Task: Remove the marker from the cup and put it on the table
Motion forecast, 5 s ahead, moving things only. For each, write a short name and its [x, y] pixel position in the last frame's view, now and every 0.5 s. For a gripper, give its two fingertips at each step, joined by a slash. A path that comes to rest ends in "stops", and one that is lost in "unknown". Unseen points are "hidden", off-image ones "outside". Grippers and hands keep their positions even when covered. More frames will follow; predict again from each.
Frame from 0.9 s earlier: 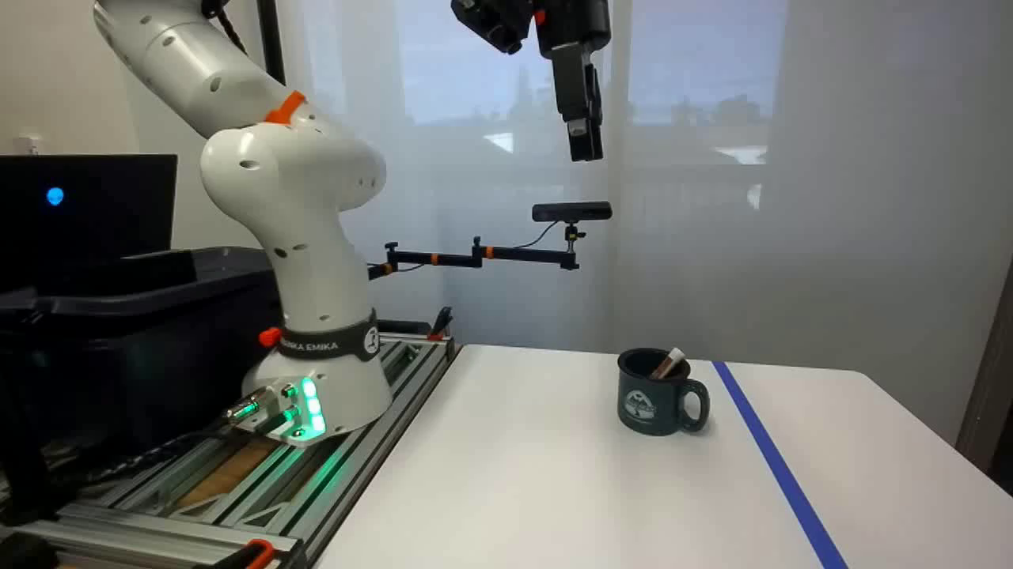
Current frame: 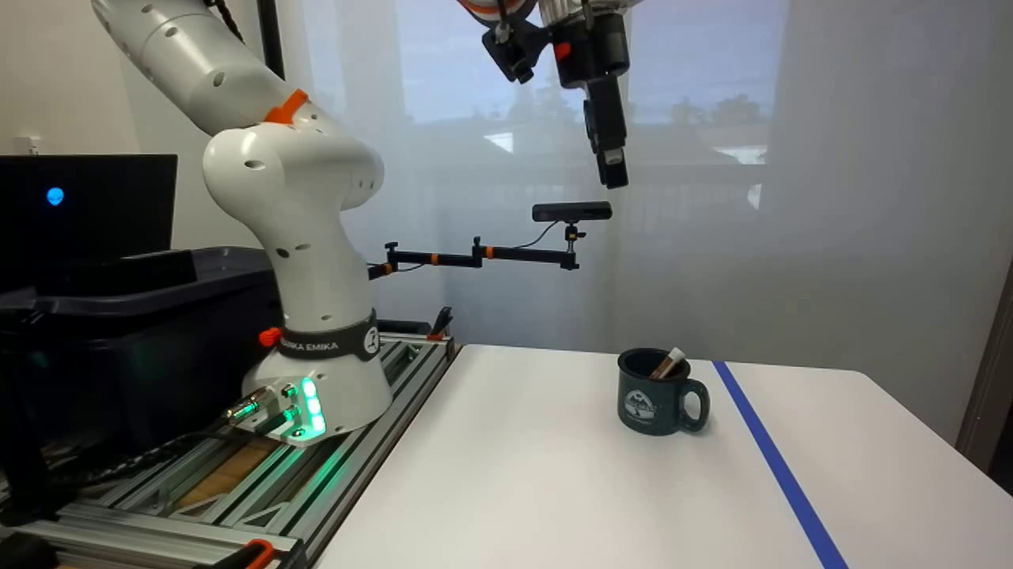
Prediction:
gripper: [619, 188]/[610, 185] [674, 250]/[642, 239] [669, 275]/[633, 259] [686, 306]/[642, 291] [669, 340]/[631, 318] [670, 348]/[641, 329] [662, 337]/[654, 332] [661, 361]/[643, 350] [666, 375]/[648, 364] [673, 380]/[654, 369] [669, 380]/[659, 374]

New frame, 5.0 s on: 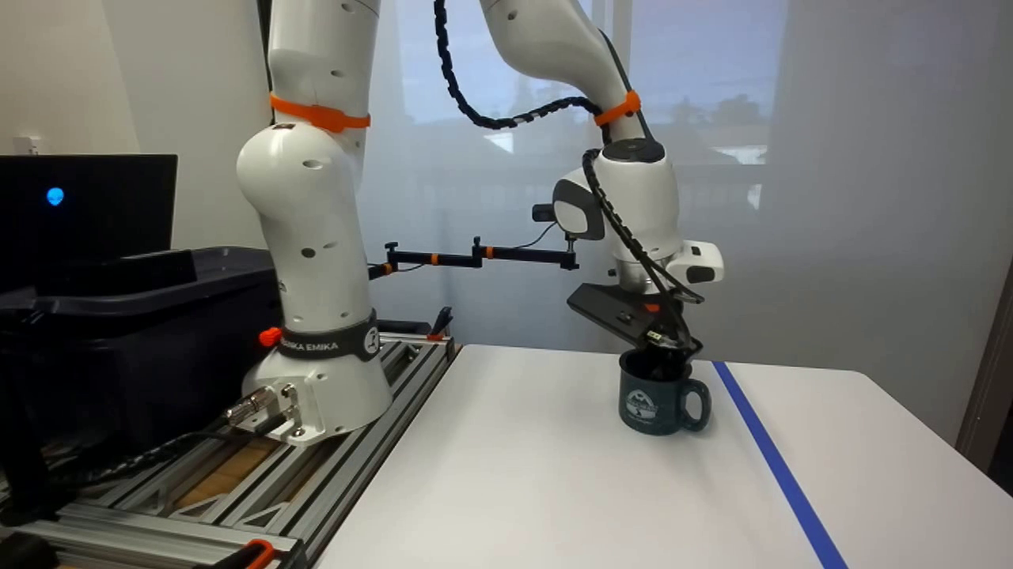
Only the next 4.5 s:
brown Expo marker: hidden [653, 367] [663, 330] [618, 388] [584, 441] [573, 472] [582, 482] [588, 486] stops
gripper: [669, 380]/[659, 374] [673, 359]/[664, 353] [689, 322]/[678, 317] [650, 385]/[642, 375] [610, 446]/[605, 434] [598, 482]/[592, 470] [622, 485]/[599, 452] [656, 435]/[624, 394] [659, 353]/[643, 319] [640, 323]/[634, 295]

